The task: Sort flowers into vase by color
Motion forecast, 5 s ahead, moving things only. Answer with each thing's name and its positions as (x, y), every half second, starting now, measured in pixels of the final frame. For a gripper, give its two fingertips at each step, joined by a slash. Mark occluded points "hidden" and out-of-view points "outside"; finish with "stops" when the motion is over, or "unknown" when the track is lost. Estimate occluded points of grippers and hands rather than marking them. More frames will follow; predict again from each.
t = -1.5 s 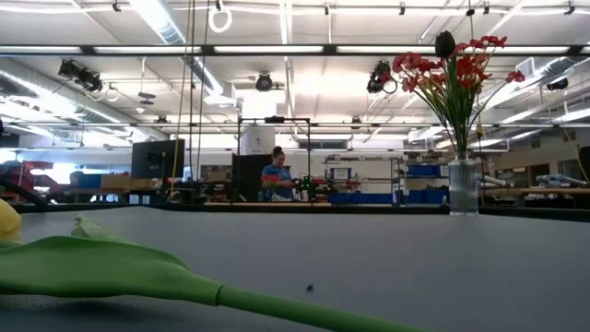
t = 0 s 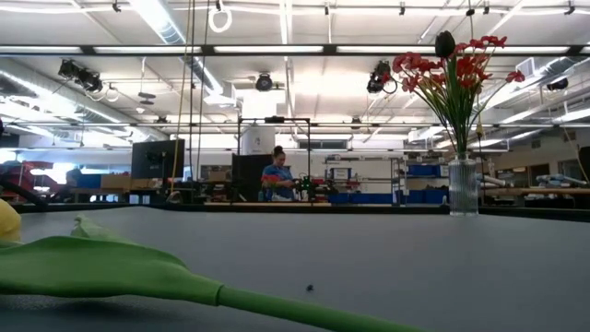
robot's right gripper: outside outside outside outside outside outside outside outside (344, 28)/(334, 77) (219, 125)/(250, 175) (205, 202)/(245, 239)

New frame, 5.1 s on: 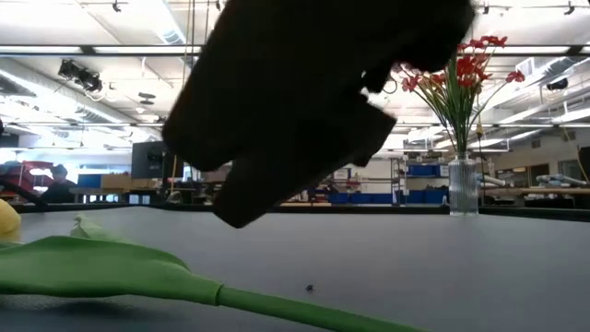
yellow tulip with green stem: (147, 277) (147, 277) (153, 274) (205, 251) (189, 241) (189, 241) (192, 199) (256, 111) (318, 39) hidden hidden
robot's right gripper: (187, 167)/(230, 227) (228, 232)/(245, 245) (175, 324)/(209, 295) (301, 288)/(299, 280) (282, 215)/(269, 214) (253, 268)/(244, 255) (255, 257)/(254, 256) (208, 80)/(209, 80) outside outside outside

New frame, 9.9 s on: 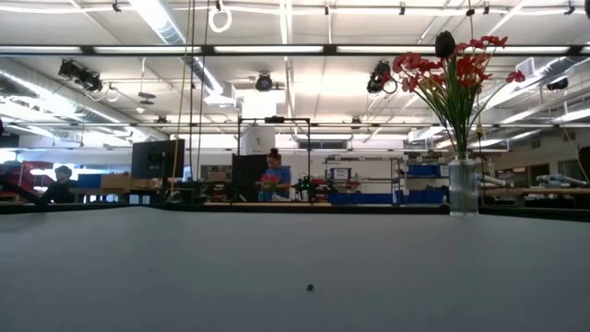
robot's left gripper: outside outside outside outside outside outside (173, 24)/(173, 23) (170, 31)/(169, 31) (161, 47)/(161, 47) (165, 55)/(165, 55) (157, 64)/(157, 64)
robot's right gripper: outside outside outside (407, 23)/(407, 25) (394, 9)/(394, 10) (408, 20)/(408, 20) (407, 35)/(407, 36) (424, 49)/(424, 49) (449, 49)/(449, 49) (463, 55)/(463, 55) (474, 53)/(474, 53)

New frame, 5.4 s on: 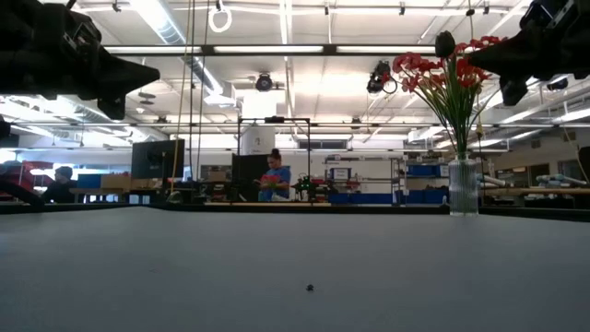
robot's left gripper: (158, 74)/(158, 74) (158, 77)/(158, 77) (158, 75)/(158, 75) (157, 73)/(157, 73) (156, 90)/(156, 90) (158, 95)/(157, 93) (158, 90)/(158, 90) (158, 93)/(157, 91) stops
robot's right gripper: (467, 61)/(467, 61) (469, 62)/(469, 62) (469, 55)/(469, 55) (467, 62)/(467, 62) (463, 73)/(463, 73) (465, 81)/(465, 81) stops

